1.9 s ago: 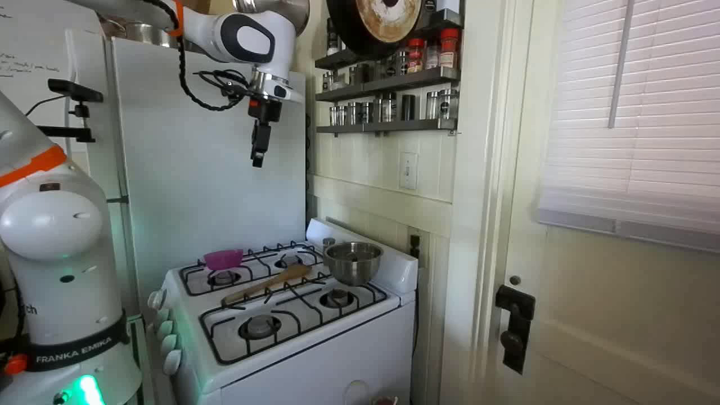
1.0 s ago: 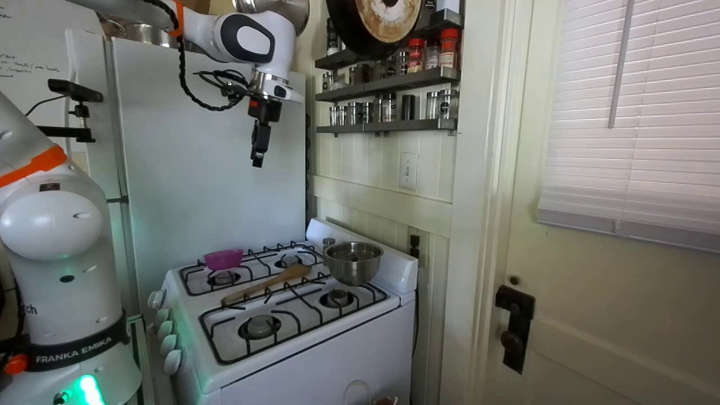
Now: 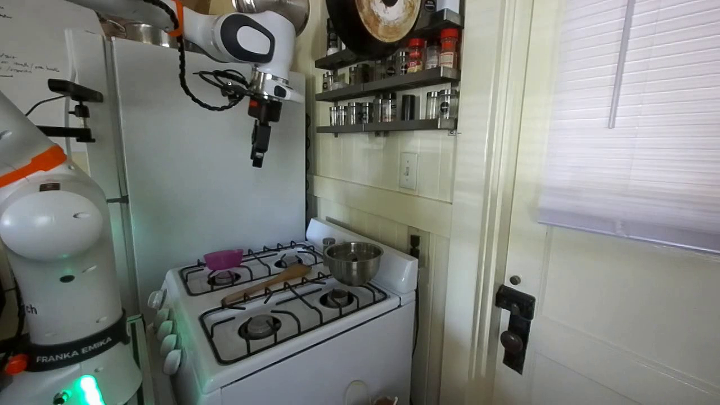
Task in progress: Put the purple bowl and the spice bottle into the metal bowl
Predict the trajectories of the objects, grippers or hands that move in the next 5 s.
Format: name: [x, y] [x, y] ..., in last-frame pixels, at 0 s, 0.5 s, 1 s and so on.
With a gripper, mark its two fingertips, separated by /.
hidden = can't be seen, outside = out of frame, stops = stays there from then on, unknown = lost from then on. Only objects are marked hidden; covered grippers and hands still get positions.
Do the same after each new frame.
gripper: [258, 167]/[255, 161] [258, 167]/[255, 161] [258, 167]/[255, 161] [258, 167]/[255, 161] [258, 167]/[255, 161] [258, 167]/[255, 161] [258, 173]/[255, 167] [267, 184]/[260, 184] [274, 189]/[262, 190] [254, 194]/[249, 189] [253, 195]/[249, 190]

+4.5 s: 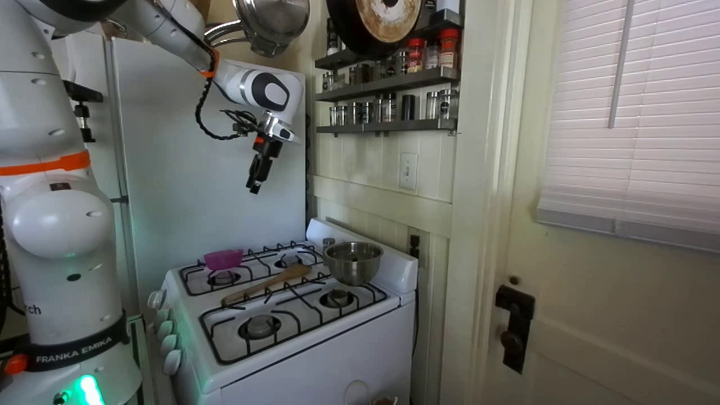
gripper: [255, 194]/[250, 189] [253, 195]/[249, 190] [244, 203]/[240, 197] [235, 221]/[230, 213] [229, 233]/[223, 225] [225, 236]/[215, 232] [220, 252]/[205, 250] [236, 251]/[224, 246] [242, 252]/[227, 247] [245, 257]/[231, 251] [239, 261]/[235, 260]

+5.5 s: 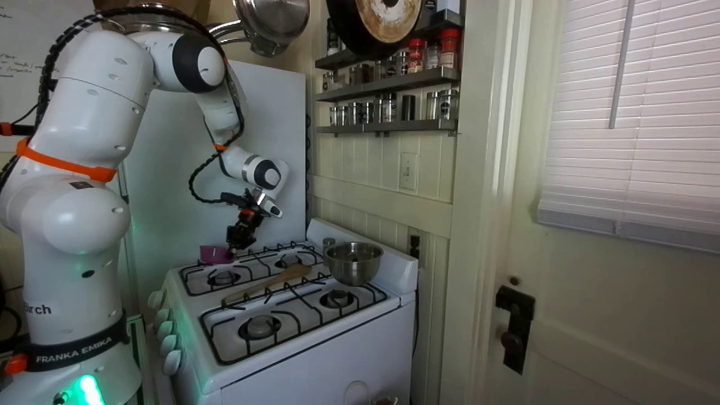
purple bowl: [217, 254] [208, 248] [212, 246] [232, 239] [264, 217] [297, 194] [319, 191] [341, 208] [353, 229] [356, 239] [355, 251]
gripper: [229, 259]/[229, 258] [210, 254]/[210, 254] [209, 255]/[209, 255] [227, 249]/[227, 249] [261, 219]/[261, 218] [295, 205]/[295, 204] [309, 205]/[310, 204] [333, 221]/[334, 221] [345, 243]/[345, 242] [350, 251]/[350, 250] [350, 257]/[353, 247]

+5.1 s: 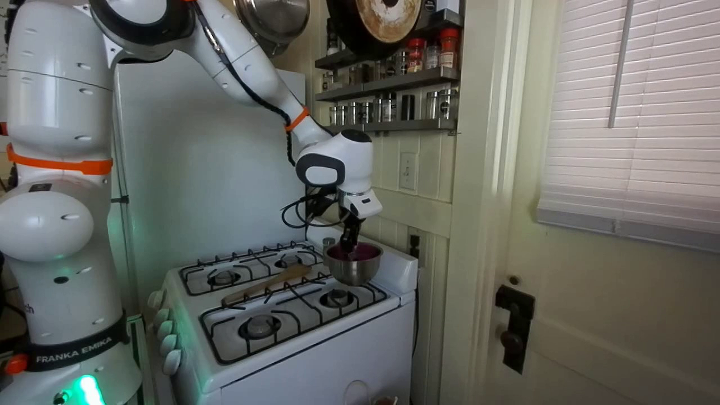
gripper: [348, 257]/[353, 246] [325, 250]/[331, 231] [303, 243]/[305, 227] [301, 242]/[303, 226] [311, 245]/[308, 232] [326, 245]/[319, 236] [333, 242]/[324, 233] [335, 243]/[325, 235] stops

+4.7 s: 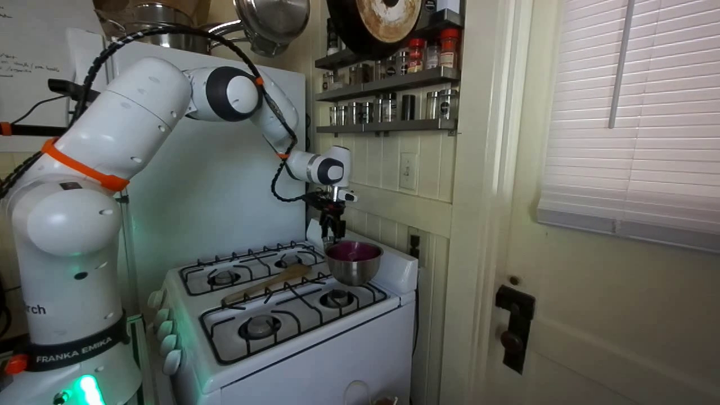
gripper: [336, 247]/[325, 239] [337, 247]/[326, 239] [333, 252]/[321, 245] [341, 255]/[328, 248] [341, 251]/[333, 244] [335, 258]/[333, 251] [337, 268]/[335, 261] [333, 265]/[334, 258] stops

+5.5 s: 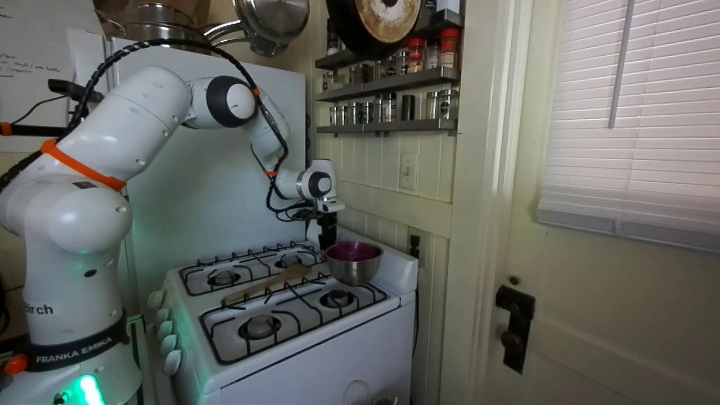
spice bottle: [324, 246] [331, 234] [336, 216] [342, 206] [338, 213] [343, 216] [348, 219] [361, 233] [353, 246] stops
gripper: [329, 258]/[332, 253] [335, 240]/[336, 234] [336, 224]/[338, 217] [342, 214]/[348, 206] [337, 222]/[346, 213] [347, 223]/[357, 212] [347, 230]/[356, 220] [360, 243]/[370, 234] [347, 255]/[357, 247] [341, 256]/[357, 245] [338, 232]/[355, 218]

